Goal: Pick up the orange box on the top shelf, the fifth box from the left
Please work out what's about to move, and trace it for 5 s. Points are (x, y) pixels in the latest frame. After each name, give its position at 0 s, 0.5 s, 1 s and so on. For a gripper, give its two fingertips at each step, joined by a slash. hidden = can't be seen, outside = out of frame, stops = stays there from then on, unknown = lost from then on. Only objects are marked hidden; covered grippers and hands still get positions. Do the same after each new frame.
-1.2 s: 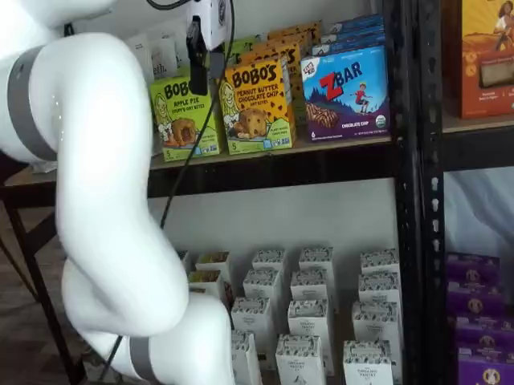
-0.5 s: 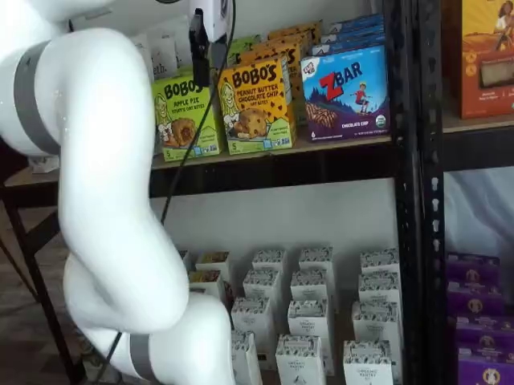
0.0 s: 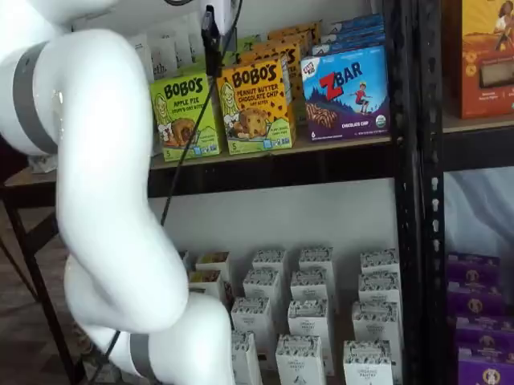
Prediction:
gripper: (216, 72)/(230, 49) (236, 73)/(248, 48) (248, 79)/(258, 54) (251, 86)/(261, 62) (250, 90)/(260, 68) (252, 94)/(261, 72) (252, 97)/(262, 76) (253, 97)/(262, 78) (255, 96)/(261, 82) stops

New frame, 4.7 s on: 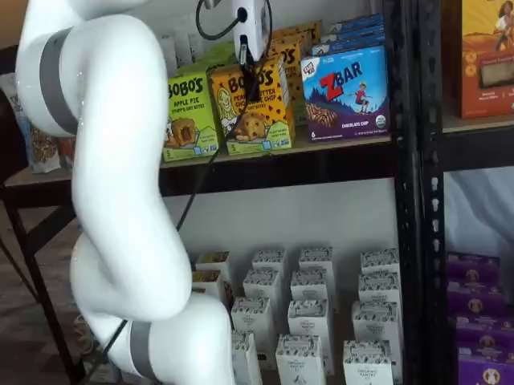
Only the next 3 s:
orange Bobo's peanut butter chocolate chip box: (254, 104) (254, 104) (253, 104) (251, 103) (246, 100) (235, 97) (229, 95)
gripper: (254, 95)/(260, 83) (254, 95)/(260, 82) (254, 93)/(259, 83) (255, 92)/(258, 86) (247, 88)/(250, 82) (236, 80)/(240, 73) (223, 86)/(227, 79)

